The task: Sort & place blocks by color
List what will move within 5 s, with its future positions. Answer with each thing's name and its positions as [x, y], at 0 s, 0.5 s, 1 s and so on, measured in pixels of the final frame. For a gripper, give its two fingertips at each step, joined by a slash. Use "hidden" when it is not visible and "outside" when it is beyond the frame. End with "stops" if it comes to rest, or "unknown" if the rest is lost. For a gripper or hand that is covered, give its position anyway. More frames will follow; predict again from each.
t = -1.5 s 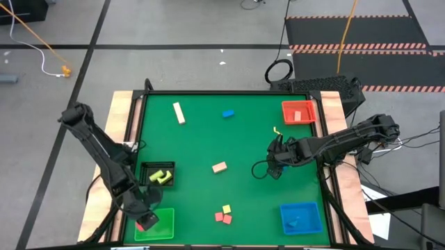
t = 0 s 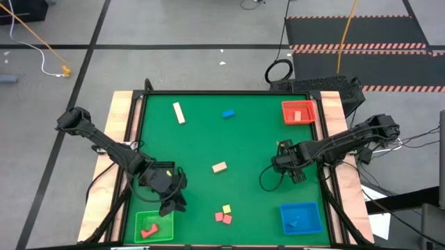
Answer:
small blue block: hidden hidden hidden hidden hidden [278, 193] [287, 210] [289, 210] [293, 215] stops
robot's left gripper: [186, 206]/[185, 212] [191, 198]/[191, 204] [192, 198]/[191, 204] [193, 196]/[192, 202] [199, 184]/[199, 190] [204, 155]/[206, 162] [201, 149]/[204, 155] [201, 152]/[203, 157] [211, 161]/[213, 167] [218, 162]/[220, 171] [218, 161]/[222, 170]
robot's right gripper: [290, 168]/[286, 156] [290, 168]/[286, 157] [287, 170]/[282, 159] [287, 169]/[285, 164] [278, 169]/[278, 164] [282, 214]/[283, 210] [302, 227]/[306, 223] [302, 230]/[311, 221] [283, 215]/[288, 205] [273, 204]/[275, 193] [266, 195]/[268, 184]

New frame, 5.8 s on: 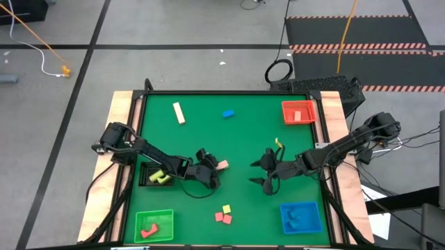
short wooden block: [221, 165] [232, 168] [239, 168] [241, 170] [239, 169] [250, 149] [264, 131] hidden hidden hidden [289, 113]
robot's left gripper: [221, 164]/[223, 168] [236, 167]/[237, 173] [241, 166]/[242, 172] [243, 168]/[243, 175] [242, 166]/[244, 177] [237, 154]/[243, 172] [229, 145]/[239, 160] [230, 149]/[239, 164] [231, 153]/[239, 168] [214, 126]/[228, 135] [182, 119]/[197, 119]
robot's right gripper: [249, 179]/[250, 166] [242, 174]/[243, 159] [240, 174]/[240, 158] [238, 173]/[238, 164] [238, 171]/[238, 165] [243, 145]/[245, 140] [271, 119]/[276, 116] [288, 108]/[293, 106] [290, 109]/[300, 106] [281, 111]/[293, 107] [280, 111]/[291, 107]

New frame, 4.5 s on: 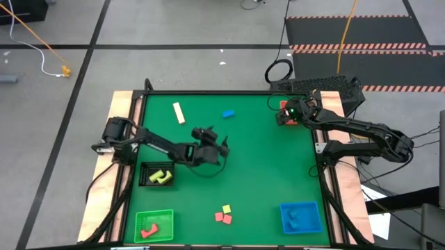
long wooden block: [179, 112] [179, 112] hidden hidden [191, 117] [210, 131] [226, 145] [227, 146] [228, 147] [230, 143] [245, 128]
robot's left gripper: [214, 126]/[228, 135] [182, 119]/[197, 119] [175, 118]/[190, 116] [174, 121]/[183, 119] [185, 124]/[189, 125] [210, 139]/[213, 143] [221, 146]/[224, 151] [220, 145]/[223, 150] [221, 147]/[223, 153] stops
robot's right gripper: [281, 111]/[293, 107] [280, 111]/[291, 107] [276, 112]/[287, 108] [277, 112]/[287, 108] [276, 116]/[287, 112] [256, 124]/[262, 118] [247, 147]/[249, 141] [231, 148]/[235, 142] [228, 147]/[231, 143] [229, 146]/[230, 145] [242, 127]/[243, 126]

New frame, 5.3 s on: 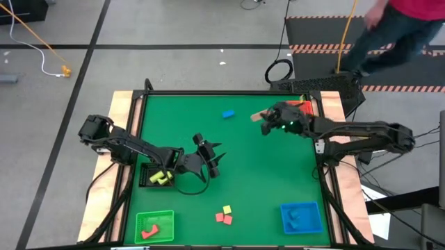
long wooden block: [263, 115] [280, 108] hidden hidden [296, 113] stops
robot's left gripper: [222, 144]/[226, 152] [221, 135]/[225, 142] [218, 132]/[223, 138] [218, 128]/[223, 134] [215, 120]/[220, 125] [222, 120]/[227, 125] [222, 115]/[227, 119] [225, 110]/[230, 115] [222, 110]/[225, 115] [221, 111]/[222, 115] [215, 114]/[215, 114]
robot's right gripper: [260, 114]/[261, 113] [286, 106]/[287, 106] [293, 104]/[295, 104] [294, 106]/[299, 105] [295, 97]/[306, 94] [294, 96]/[304, 93] [289, 97]/[298, 95] [284, 99]/[293, 97] [282, 97]/[291, 94] stops

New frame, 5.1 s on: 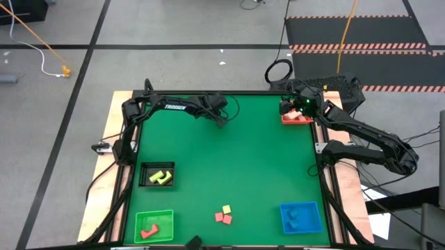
robot's left gripper: [214, 114]/[214, 114] [226, 111]/[228, 113] [222, 101]/[229, 103] [219, 97]/[226, 97] [219, 99]/[226, 99] [217, 101]/[222, 101] [218, 105]/[223, 106] [222, 101]/[225, 102] [216, 100]/[223, 104] [213, 105]/[218, 109] [213, 108]/[219, 111]

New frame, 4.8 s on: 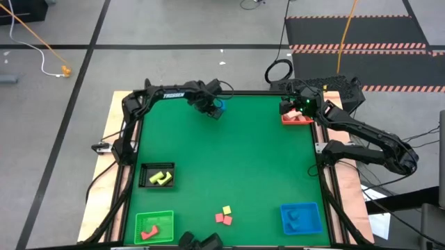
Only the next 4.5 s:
blue rectangular block: [220, 106] hidden hidden [216, 112] [210, 129] [207, 137] hidden hidden hidden hidden
robot's left gripper: [205, 112]/[210, 115] [224, 99]/[229, 103] [219, 102]/[224, 106] [211, 110]/[216, 113] [204, 127]/[209, 131] [203, 126]/[209, 130] [203, 133]/[210, 135] [200, 138]/[210, 138] [201, 135]/[207, 136] [204, 135]/[208, 136]

